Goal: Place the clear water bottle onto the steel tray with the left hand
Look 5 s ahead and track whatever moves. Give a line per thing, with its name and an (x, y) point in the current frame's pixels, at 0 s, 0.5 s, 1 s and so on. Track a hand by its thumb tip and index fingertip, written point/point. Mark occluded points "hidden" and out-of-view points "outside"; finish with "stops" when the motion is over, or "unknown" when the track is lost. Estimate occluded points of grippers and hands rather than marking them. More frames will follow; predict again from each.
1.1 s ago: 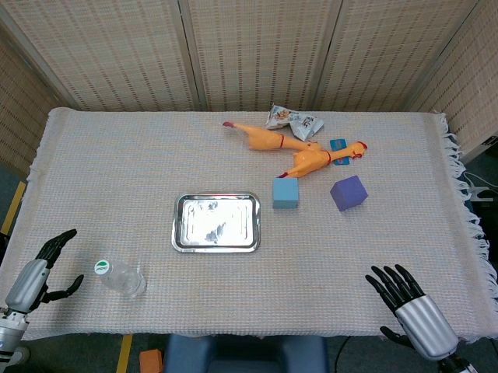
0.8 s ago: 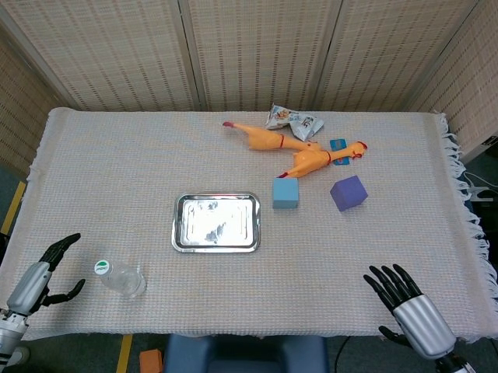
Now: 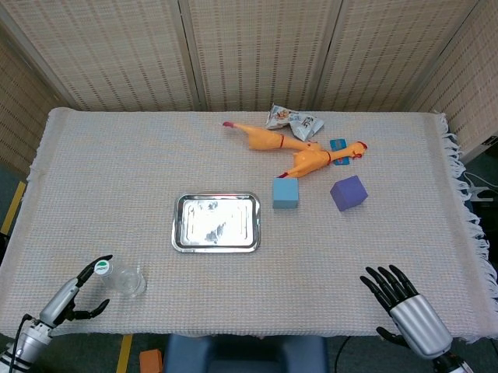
clear water bottle: (121, 278) (129, 277) (127, 275) (127, 275) (112, 256) (97, 246) (86, 232) (84, 229) (104, 237) (119, 238) (149, 228)
left hand: (109, 300)/(112, 256) (132, 296)/(135, 254) (135, 290)/(138, 249) (135, 289)/(141, 266) (123, 268)/(127, 248) (114, 256)/(117, 237) (102, 242)/(102, 221) (106, 238)/(108, 215) (120, 249)/(124, 228) (134, 249)/(137, 229) (161, 240)/(163, 219)

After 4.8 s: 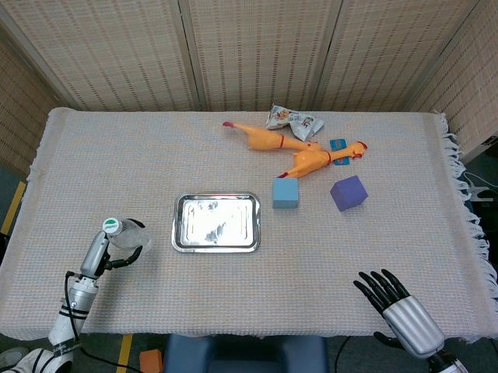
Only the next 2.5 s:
clear water bottle: (128, 235) (180, 218) (208, 221) (206, 219) stops
left hand: (142, 246)/(145, 226) (189, 230)/(191, 208) (216, 232)/(205, 206) (213, 232)/(202, 200) (210, 235)/(198, 199) (195, 237)/(187, 197)
right hand: (374, 333)/(353, 281) (376, 328)/(357, 275) (377, 324)/(360, 271) (378, 328)/(360, 274) stops

